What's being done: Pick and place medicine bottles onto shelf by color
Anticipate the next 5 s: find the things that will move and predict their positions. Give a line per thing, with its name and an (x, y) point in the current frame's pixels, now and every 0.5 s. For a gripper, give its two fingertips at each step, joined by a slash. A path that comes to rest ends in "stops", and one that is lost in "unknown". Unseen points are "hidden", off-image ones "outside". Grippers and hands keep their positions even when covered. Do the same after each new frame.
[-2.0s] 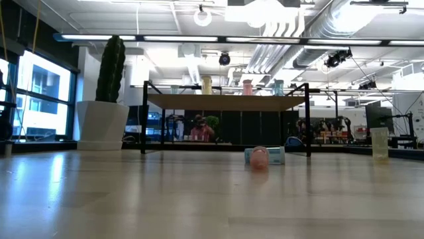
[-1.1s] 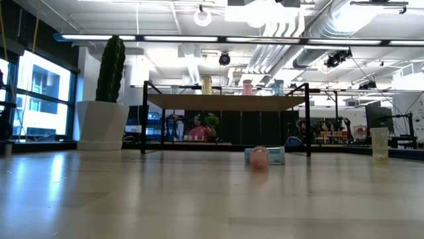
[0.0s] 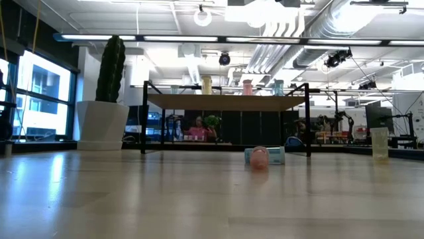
light blue medicine bottle: hidden hidden hidden hidden (193, 36) (175, 52) (172, 54) (172, 68) (173, 79) (173, 87) (173, 90)
robot's left gripper: outside outside outside outside (185, 32)/(187, 32) (170, 50)/(173, 48) (165, 42)/(169, 41) (168, 57)/(171, 55) (170, 76)/(173, 75) (169, 80)/(172, 80) (169, 84)/(172, 83)

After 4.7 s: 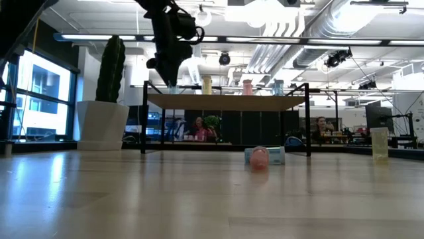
robot's left gripper: (169, 83)/(172, 82) (169, 84)/(172, 83) (169, 84)/(172, 83) (168, 84)/(173, 82) (167, 84)/(172, 83) (169, 83)/(173, 82) (169, 76)/(173, 75) (167, 58)/(171, 56) (175, 28)/(178, 23) (180, 34)/(182, 28) (152, 68)/(152, 61)
robot's right gripper: outside outside outside outside outside outside outside outside outside/(275, 9) (295, 20)/(289, 35) (303, 46)/(300, 59)

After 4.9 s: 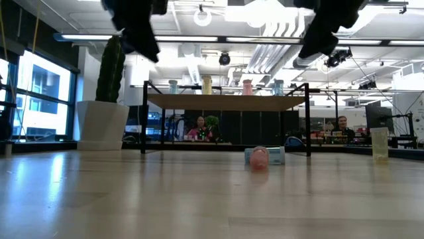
yellow medicine bottle: (380, 144) (380, 144) (380, 144) (380, 144) (380, 144) (380, 144) (380, 144) (380, 144) (379, 144) (377, 144) (348, 127)
robot's left gripper: (159, 60)/(160, 53) (147, 85)/(147, 79) (179, 62)/(177, 56) (183, 58)/(180, 52) (189, 48)/(187, 42) stops
robot's right gripper: (305, 43)/(300, 57) (302, 54)/(304, 65) (330, 78)/(339, 83) (353, 116)/(367, 118) (369, 114)/(382, 117) (384, 134)/(399, 139) (378, 144)/(393, 148) (365, 144)/(380, 147) (369, 158)/(383, 159) (370, 158)/(377, 159) (342, 142)/(347, 144)

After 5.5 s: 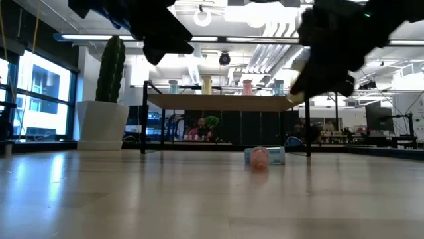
yellow medicine bottle: (298, 82) (271, 57) (256, 46) (250, 45) (243, 41) (242, 38) (242, 37) (242, 38) (242, 38) (240, 33) (240, 33)
robot's left gripper: (193, 52)/(192, 42) (208, 22)/(206, 11) (234, 34)/(235, 24) (242, 45)/(244, 33) (244, 41)/(246, 28) (245, 37)/(246, 24) (246, 33)/(247, 25) (246, 33)/(247, 26) stops
robot's right gripper: (292, 96)/(294, 101) (258, 64)/(259, 70) (251, 61)/(251, 67) (244, 68)/(244, 73) (235, 50)/(235, 57) (233, 46)/(233, 53) (233, 46)/(233, 53) (233, 46)/(233, 53) (233, 46)/(233, 53) (232, 41)/(232, 48) (232, 41)/(232, 47)

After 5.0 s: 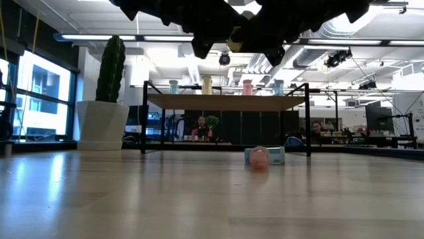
yellow medicine bottle: (240, 33) (240, 37) (240, 41) (240, 33) (219, 7) (189, 12) (173, 40) (185, 57) (203, 66) (207, 71) (206, 76)
robot's left gripper: (245, 35)/(245, 28) (245, 35)/(245, 28) (243, 43)/(244, 37) (242, 40)/(244, 35) (228, 2)/outside (192, 11)/(195, 8) (175, 38)/(180, 35) (185, 54)/(189, 51) (204, 62)/(208, 60) (204, 68)/(209, 67) (204, 73)/(209, 72)
robot's right gripper: (232, 41)/(232, 47) (232, 39)/(231, 48) (248, 38)/(247, 53) (266, 27)/(265, 40) outside (259, 1)/(264, 11) outside outside outside/(275, 0) stops

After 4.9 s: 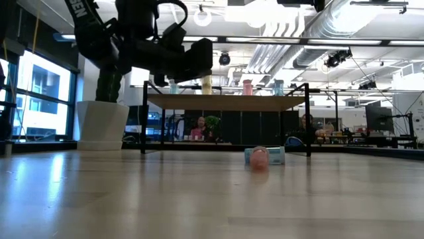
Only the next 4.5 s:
yellow medicine bottle: (207, 74) (206, 79) (207, 79) (207, 81) (206, 83) (206, 84) stops
robot's left gripper: (205, 71)/(209, 70) (203, 76)/(208, 74) (204, 74)/(209, 73) (203, 78)/(208, 78) (204, 79)/(209, 78) (205, 79)/(210, 78) (203, 81)/(210, 79) stops

